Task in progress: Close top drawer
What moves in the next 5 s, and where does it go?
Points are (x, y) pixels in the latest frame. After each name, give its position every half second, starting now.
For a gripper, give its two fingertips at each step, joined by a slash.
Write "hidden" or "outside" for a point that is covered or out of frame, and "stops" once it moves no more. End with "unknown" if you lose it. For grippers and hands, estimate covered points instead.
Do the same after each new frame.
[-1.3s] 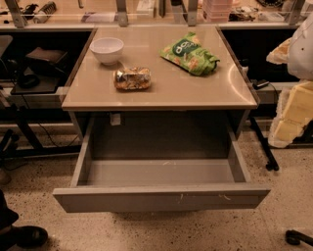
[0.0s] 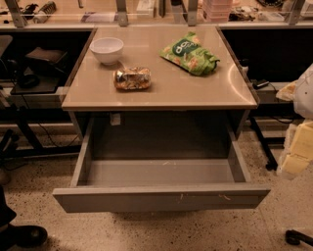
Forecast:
gray drawer: (161, 165) (161, 165) (161, 165) (161, 165) (161, 165) (161, 165) (161, 165) (161, 160) (161, 151) (161, 150) (160, 143)
robot gripper: (276, 96)/(285, 177) (270, 128)/(280, 214) (264, 161)/(275, 249) (250, 185)/(267, 249) (234, 201)/(255, 249) (220, 202)/(239, 249) (202, 198)/(220, 249) (198, 193)/(214, 249) (189, 185)/(204, 249) (189, 180)/(204, 246) (189, 171)/(202, 236)

